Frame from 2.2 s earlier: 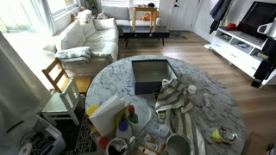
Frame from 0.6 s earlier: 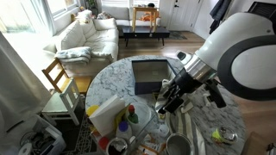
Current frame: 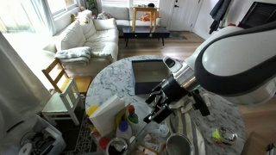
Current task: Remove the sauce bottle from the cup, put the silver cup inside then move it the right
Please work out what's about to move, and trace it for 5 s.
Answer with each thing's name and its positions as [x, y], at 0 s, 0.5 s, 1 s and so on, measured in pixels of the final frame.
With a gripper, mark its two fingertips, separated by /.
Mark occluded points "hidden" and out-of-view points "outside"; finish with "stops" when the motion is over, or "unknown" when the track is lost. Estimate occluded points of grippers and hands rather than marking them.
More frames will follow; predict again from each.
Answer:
green sauce bottle with red cap: [133, 118] [133, 118] [133, 118] [133, 118] [133, 118] [133, 118] [133, 117] [134, 116] [134, 114] [134, 109] [135, 102]
gripper: [147, 103]/[146, 121] [147, 102]/[146, 120] [145, 104]/[141, 120] [138, 98]/[132, 113] [135, 104]/[131, 114] [135, 106]/[131, 114] [135, 106]/[130, 116] [132, 108]/[127, 116] [131, 107]/[128, 111] [134, 97]/[131, 101] [133, 88]/[129, 92]

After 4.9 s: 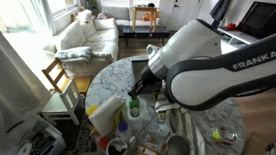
green sauce bottle with red cap: [135, 105] [138, 93] [153, 74] [158, 91] [151, 97] [152, 98] stops
gripper: [133, 90]/[130, 94] [136, 75]/[132, 78] [152, 58]/[149, 61] [157, 77]/[154, 80] [151, 84]/[148, 87] [152, 88]/[149, 91] [153, 88]/[148, 92] [164, 77]/[155, 86] [168, 97]/[161, 110] [188, 115]/[187, 133] [190, 123]/[189, 141]

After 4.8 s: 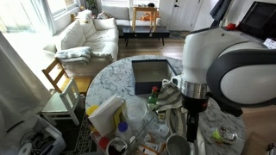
silver metal cup: [178, 147] [178, 147] [179, 147] [180, 146] [182, 128] [169, 107] [148, 99] [139, 103] [137, 116] stops
clear plastic cup: [135, 113] [135, 113] [135, 113] [135, 113] [135, 113] [135, 113] [135, 113] [136, 115] [137, 118] stops
gripper: [191, 121]/[191, 140] [187, 125]/[185, 143] [185, 132]/[184, 141] [184, 135]/[184, 136] [186, 115]/[186, 116] [177, 90]/[177, 91] [155, 90]/[155, 90] [147, 92]/[146, 93] [149, 101]/[147, 104] [153, 101]/[144, 109] [154, 104]/[140, 112]

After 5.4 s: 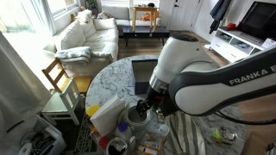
silver metal cup: [138, 118] [137, 118] [137, 117] [137, 116] [137, 115] [141, 111] [147, 105] [154, 98] [183, 108] [222, 125] [211, 124]
clear plastic cup: [138, 119] [137, 119] [137, 118] [137, 117] [137, 116] [140, 112] [147, 106] [154, 99] [185, 110] [224, 128] [212, 126]
gripper: [153, 110]/[141, 115] [155, 114]/[143, 117] [152, 114]/[146, 115] [152, 113]/[145, 114] [148, 111]/[147, 111] [147, 104]/[146, 104] [147, 90]/[146, 90] [158, 84]/[157, 84] [186, 86]/[185, 86] [220, 107]/[221, 107] [212, 108]/[212, 109]

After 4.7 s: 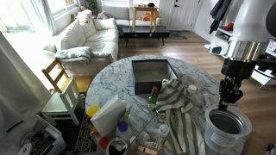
silver metal cup: [224, 128] [205, 123] [198, 121] [206, 114] [207, 120] [199, 125] [189, 121] [185, 119] [184, 117] [183, 117] [189, 120]
clear plastic cup: [226, 130] [206, 124] [199, 121] [207, 114] [208, 120] [200, 125] [189, 122] [185, 119] [185, 117] [184, 117] [188, 121]
striped towel: [178, 113] [178, 113] [178, 113] [178, 113] [178, 113] [177, 113] [175, 111] [174, 110] stops
gripper: [222, 109]/[222, 109] [206, 109]/[206, 110] [202, 109]/[202, 110] [211, 102]/[211, 103] [212, 108]/[212, 108] [204, 114]/[203, 114] [193, 109]/[192, 109] [190, 108]/[189, 108] [190, 106]/[189, 107] [189, 106]/[189, 106] [191, 103]/[188, 106]

